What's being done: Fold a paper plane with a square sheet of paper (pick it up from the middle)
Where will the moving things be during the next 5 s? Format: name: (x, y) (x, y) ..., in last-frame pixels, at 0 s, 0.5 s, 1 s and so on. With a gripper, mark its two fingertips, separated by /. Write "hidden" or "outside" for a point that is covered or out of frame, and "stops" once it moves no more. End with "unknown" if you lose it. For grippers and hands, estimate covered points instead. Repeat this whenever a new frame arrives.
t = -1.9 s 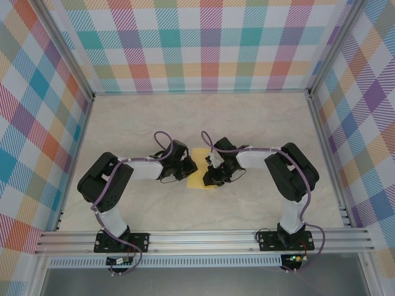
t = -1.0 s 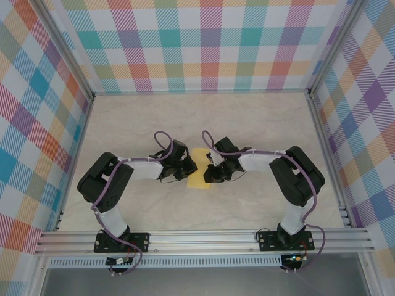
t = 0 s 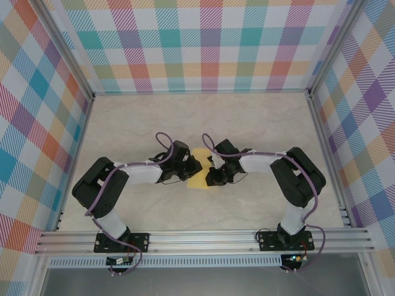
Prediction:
robot's left gripper: (200, 170)/(201, 169) (201, 179)/(203, 178) (203, 178)/(203, 177) (200, 176)/(201, 175) (194, 169)/(195, 169) (192, 163)/(193, 162) (188, 157)/(189, 156) (195, 166)/(196, 165) stops
robot's right gripper: (208, 185)/(208, 185) (208, 185)/(209, 185) (208, 185)/(209, 185) (208, 186)/(209, 186) (207, 186)/(208, 186) (207, 186)/(208, 186) (207, 186)/(207, 186) (206, 185)/(206, 185) (198, 174)/(199, 174) (200, 179)/(201, 179) (206, 188)/(207, 188)

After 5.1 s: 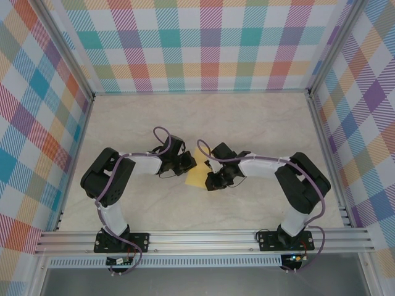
yellow paper sheet: (201, 167) (201, 167) (201, 167) (201, 166) (201, 166) (201, 166) (198, 162) (188, 157) (174, 153) (177, 153) (189, 155)
robot's left gripper: (195, 166)/(195, 165) (191, 163)/(194, 160) (190, 170)/(194, 167) (194, 166)/(198, 163) (193, 169)/(196, 166) (196, 166)/(198, 165) (195, 163)/(196, 163) (173, 134)/(173, 134) (175, 143)/(175, 143) (193, 156)/(193, 157) (197, 159)/(205, 162)
robot's right gripper: (208, 189)/(209, 189) (205, 168)/(209, 168) (206, 169)/(210, 169) (206, 169)/(210, 170) (206, 169)/(210, 170) (206, 169)/(210, 170) (209, 157)/(215, 159) (225, 145)/(240, 148) (249, 148)/(265, 155) (257, 149)/(273, 158) (256, 149)/(272, 159)

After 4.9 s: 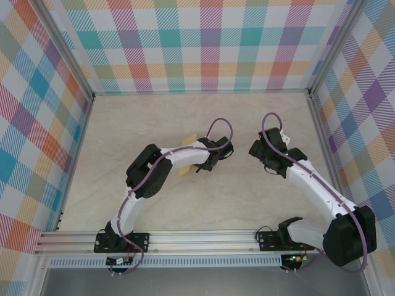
yellow paper sheet: (188, 155) (190, 157) (191, 159) (191, 160) (191, 163) (191, 163) (191, 163) (191, 163) (192, 163) (194, 165) (194, 167)
robot's left gripper: (195, 159)/(200, 161) (189, 142)/(202, 140) (182, 157)/(189, 154) (184, 158)/(189, 156) (184, 163)/(189, 159) (184, 163)/(189, 159) (184, 163)/(189, 159) (184, 163)/(189, 159) (184, 163)/(188, 159) (187, 162)/(192, 159) (187, 162)/(191, 160)
robot's right gripper: (257, 149)/(273, 159) (238, 150)/(253, 157) (209, 157)/(221, 163) (208, 159)/(220, 165) (196, 171)/(208, 177) (193, 171)/(203, 176) (192, 173)/(201, 177) (197, 179)/(202, 181) (197, 176)/(199, 177) (203, 178)/(203, 178) (202, 179)/(205, 181)

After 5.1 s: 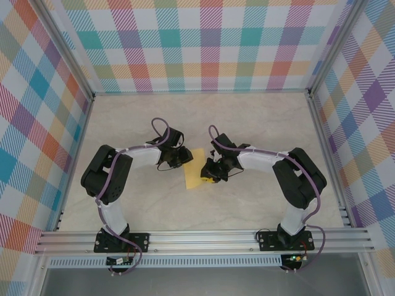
robot's left gripper: (187, 161)/(191, 159) (187, 161)/(191, 159) (187, 161)/(191, 159) (187, 162)/(191, 160) (187, 161)/(191, 159) (181, 156)/(184, 154) (178, 168)/(181, 165) (180, 169)/(182, 167) stops
robot's right gripper: (202, 179)/(204, 180) (203, 180)/(205, 181) (197, 173)/(198, 173) (192, 169)/(193, 170) (191, 170)/(192, 171) (190, 170)/(191, 170) (190, 170)/(192, 170) (189, 170)/(191, 171) (189, 170)/(191, 171) (189, 170)/(191, 171) (185, 168)/(192, 171)

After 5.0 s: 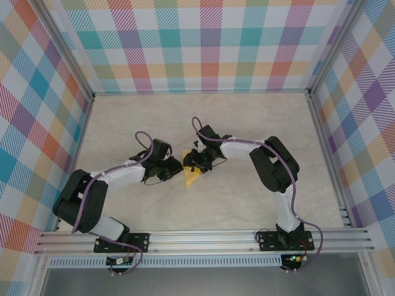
robot's right gripper: (185, 168)/(192, 171) (189, 169)/(191, 170) (189, 169)/(191, 170) (191, 168)/(193, 169) (192, 172)/(193, 172) (193, 173)/(195, 174) (196, 170)/(197, 171) (199, 167)/(200, 168) (200, 162)/(202, 162) (199, 163)/(200, 164) (190, 177)/(191, 177)

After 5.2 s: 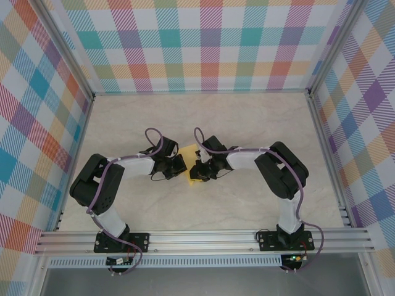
robot's left gripper: (185, 170)/(185, 170) (185, 170)/(185, 170) (185, 170)/(185, 170) (185, 170)/(185, 170) (184, 170)/(185, 170) (187, 167)/(187, 167) (184, 161)/(184, 161) (190, 172)/(191, 172) (193, 177)/(193, 177) stops
robot's right gripper: (190, 179)/(192, 180) (189, 179)/(191, 180) (190, 184)/(191, 184) (190, 184)/(191, 184) (193, 174)/(194, 174) (195, 163)/(196, 164) (194, 167)/(195, 167) (193, 167)/(194, 167) (193, 167)/(194, 168) (191, 168)/(192, 169) (193, 172)/(193, 172)

